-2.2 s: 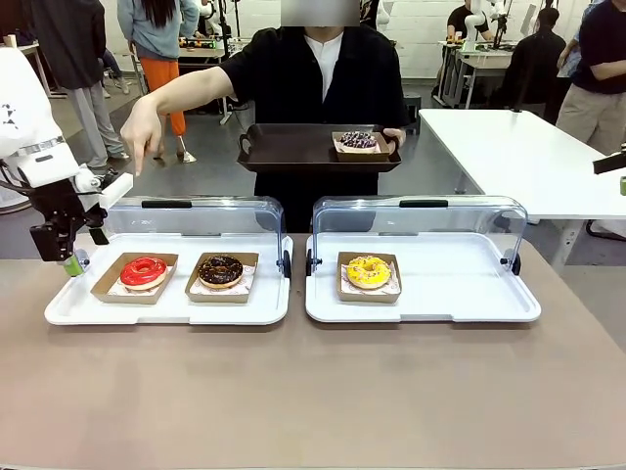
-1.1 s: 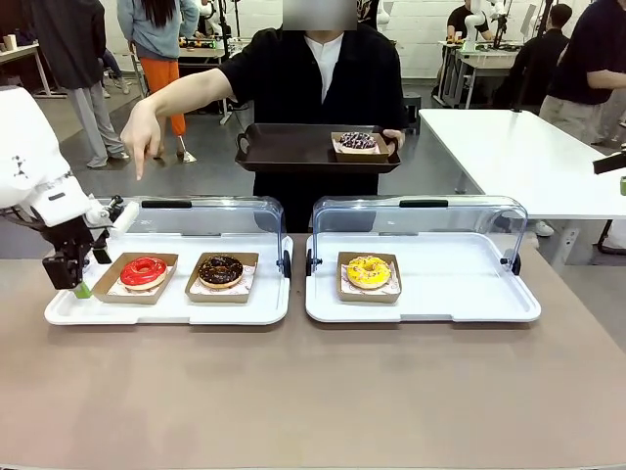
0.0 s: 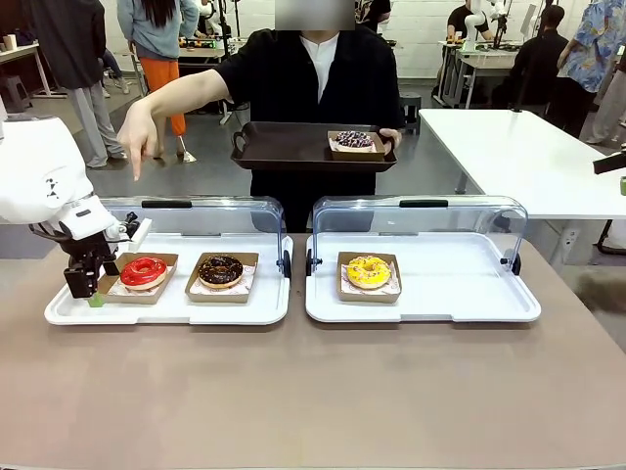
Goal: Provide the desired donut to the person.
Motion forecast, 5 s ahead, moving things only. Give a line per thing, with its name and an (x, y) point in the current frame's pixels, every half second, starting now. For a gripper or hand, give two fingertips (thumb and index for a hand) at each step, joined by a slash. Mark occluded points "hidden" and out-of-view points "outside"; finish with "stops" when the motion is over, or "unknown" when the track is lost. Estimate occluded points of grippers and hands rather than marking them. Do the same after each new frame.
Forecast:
red glazed donut in paper box: (137, 277) (139, 276) (138, 274) (132, 267) (117, 258) (75, 226) (68, 181) (70, 181) (71, 180) (74, 178) (84, 153)
dark serving tray with handles: (314, 146) (312, 146) (311, 146) (312, 147) (314, 149) (314, 150) (316, 157) (309, 164) (302, 172) (296, 180) (294, 186)
white-and-purple sprinkled chocolate donut in paper box: (355, 145) (353, 145) (352, 145) (353, 146) (355, 147) (356, 149) (357, 154) (356, 162) (354, 170) (352, 179) (352, 185)
hand on the left: (151, 156)/(136, 180) (149, 156)/(135, 180) (150, 153)/(136, 177) (154, 148)/(139, 168) (159, 139)/(146, 147) (235, 132)/(228, 149) (251, 141)/(238, 151) (240, 146)/(225, 154) (229, 150)/(211, 158) (220, 156)/(201, 162) (218, 161)/(198, 166)
hand on the right: (380, 131)/(387, 149) (379, 131)/(386, 149) (378, 131)/(385, 149) (379, 132)/(386, 149) (379, 132)/(387, 151) (380, 135)/(388, 153) (381, 139)/(389, 157) (381, 141)/(391, 162) (380, 144)/(393, 168) (378, 148)/(393, 174) (377, 152)/(393, 179)
robot's left gripper: (98, 306)/(114, 279) (107, 301)/(111, 293) (106, 300)/(109, 296) (108, 296)/(108, 295) (76, 271)/(77, 270) (18, 240)/(19, 239) (13, 192)/(13, 192) (16, 188)/(17, 188) (16, 188)/(17, 188) (16, 189)/(17, 188) (28, 164)/(28, 163)

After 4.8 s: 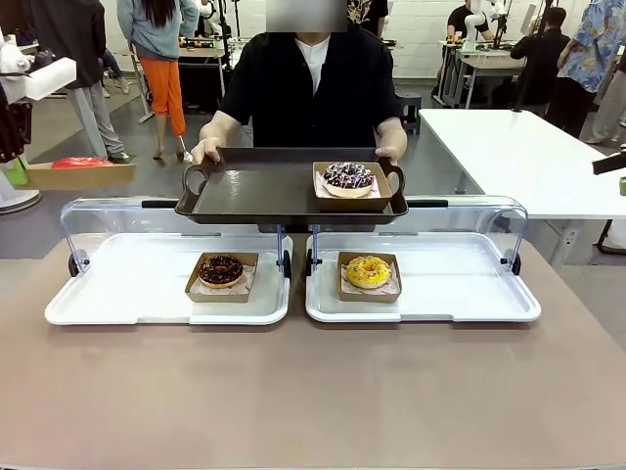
red glazed donut in paper box: (77, 174) (103, 130) (171, 117) (219, 138) (242, 153) (240, 162) (239, 165) (239, 168) (238, 172) stops
robot's left gripper: (22, 182)/(22, 182) (40, 124)/(41, 124) (118, 113)/(119, 113) (184, 140)/(184, 140) (211, 157)/(211, 157) (212, 171)/(212, 170) (209, 172)/(209, 172) (212, 177)/(212, 177) (205, 182)/(216, 174) (202, 182)/(218, 170) (201, 181)/(218, 169)

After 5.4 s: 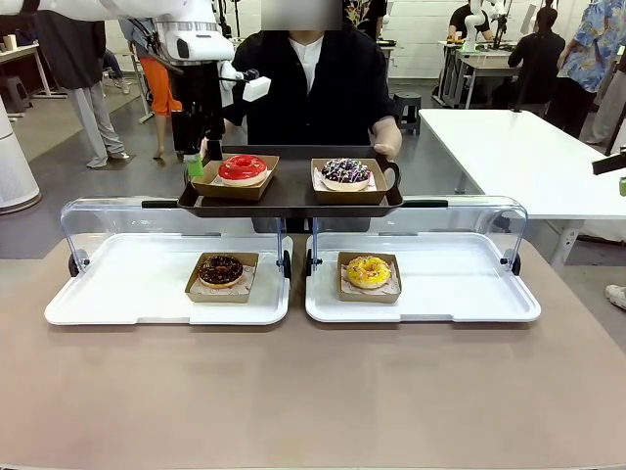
red glazed donut in paper box: (237, 176) (237, 176) (235, 176) (234, 169) (248, 144) (307, 141) (366, 138) (424, 133) (475, 137) (516, 148) (534, 163)
dark serving tray with handles: (291, 182) (291, 181) (291, 181) (288, 174) (299, 151) (346, 144) (392, 137) (429, 130) (471, 132) (505, 142) (522, 156)
white-and-purple sprinkled chocolate donut in paper box: (348, 180) (347, 178) (345, 177) (343, 171) (347, 145) (384, 136) (420, 127) (444, 117) (468, 119) (495, 129) (511, 143)
hand on the left: (216, 157)/(198, 164) (216, 156)/(197, 163) (213, 158)/(194, 164) (211, 152)/(192, 160) (221, 135)/(205, 150) (272, 136)/(268, 149) (323, 136)/(330, 148) (387, 136)/(396, 147) (451, 148)/(460, 153) (499, 161)/(506, 164) (516, 175)/(524, 180)
hand on the right: (375, 148)/(388, 173) (373, 146)/(386, 171) (370, 144)/(384, 169) (366, 142)/(380, 164) (363, 131)/(378, 146) (380, 122)/(391, 133) (398, 113)/(404, 120) (412, 105)/(408, 114) (426, 112)/(422, 126) (457, 124)/(449, 130) (475, 140)/(478, 135)
robot's left gripper: (198, 176)/(217, 163) (147, 156)/(172, 139) (22, 152)/(52, 128) outside outside outside outside/(3, 204) stops

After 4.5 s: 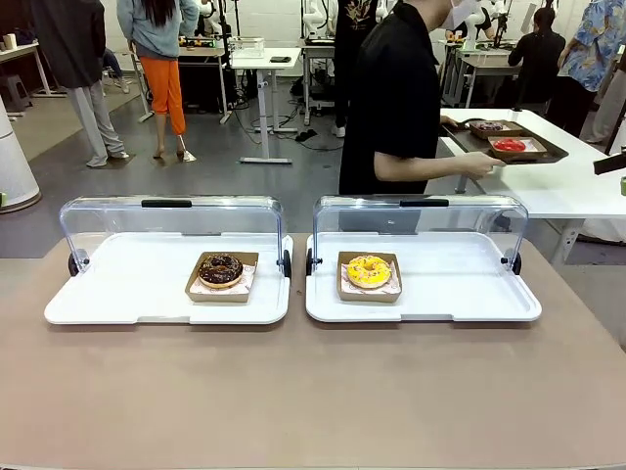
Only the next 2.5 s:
red glazed donut in paper box: (516, 148) (534, 163) (540, 171) stops
dark serving tray with handles: (505, 142) (522, 156) (528, 163) stops
white-and-purple sprinkled chocolate donut in paper box: (495, 129) (511, 143) (517, 149) stops
hand on the left: (499, 161)/(506, 164) (516, 175)/(524, 180) (525, 183)/(536, 191) stops
hand on the right: (457, 124)/(449, 130) (475, 140)/(478, 135) (482, 148)/(487, 141) stops

